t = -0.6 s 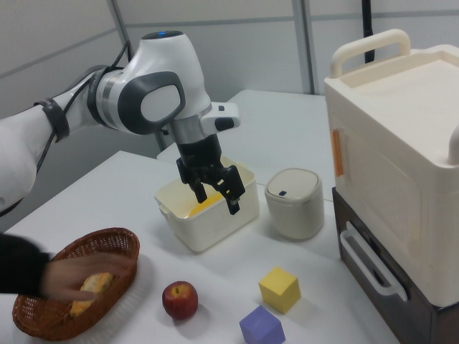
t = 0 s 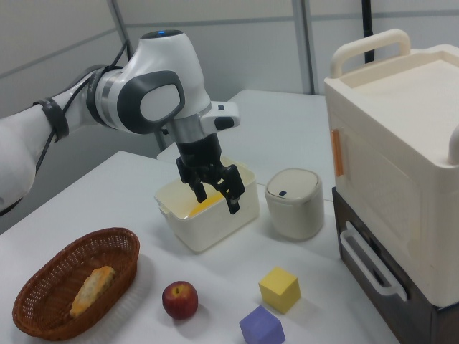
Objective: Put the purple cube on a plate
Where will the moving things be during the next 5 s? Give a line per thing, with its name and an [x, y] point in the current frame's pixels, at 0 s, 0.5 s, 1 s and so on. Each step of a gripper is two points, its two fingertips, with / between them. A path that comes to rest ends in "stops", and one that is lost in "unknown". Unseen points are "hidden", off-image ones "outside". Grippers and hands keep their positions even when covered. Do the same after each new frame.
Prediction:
purple cube: [263, 330] [263, 330] [263, 330] [263, 330] [263, 330] [263, 330] [263, 330] [263, 323] [263, 312] hidden hidden
gripper: [235, 211]/[205, 201] [235, 209]/[205, 199] [233, 210]/[203, 200] [237, 214]/[206, 203] [268, 252]/[238, 233] [268, 311]/[239, 288] [270, 338]/[241, 315] [271, 338]/[247, 320] [270, 318]/[251, 305] [277, 288]/[255, 276] outside/[256, 334]

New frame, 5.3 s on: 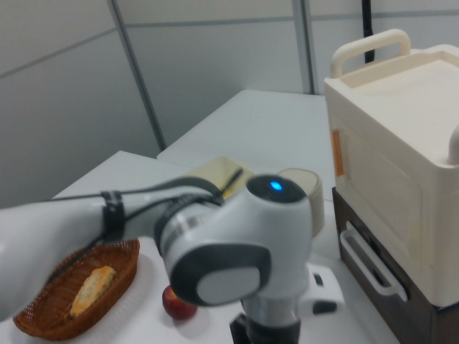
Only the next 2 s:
gripper: outside outside outside [271, 277]/[229, 267] [237, 230]/[202, 222]

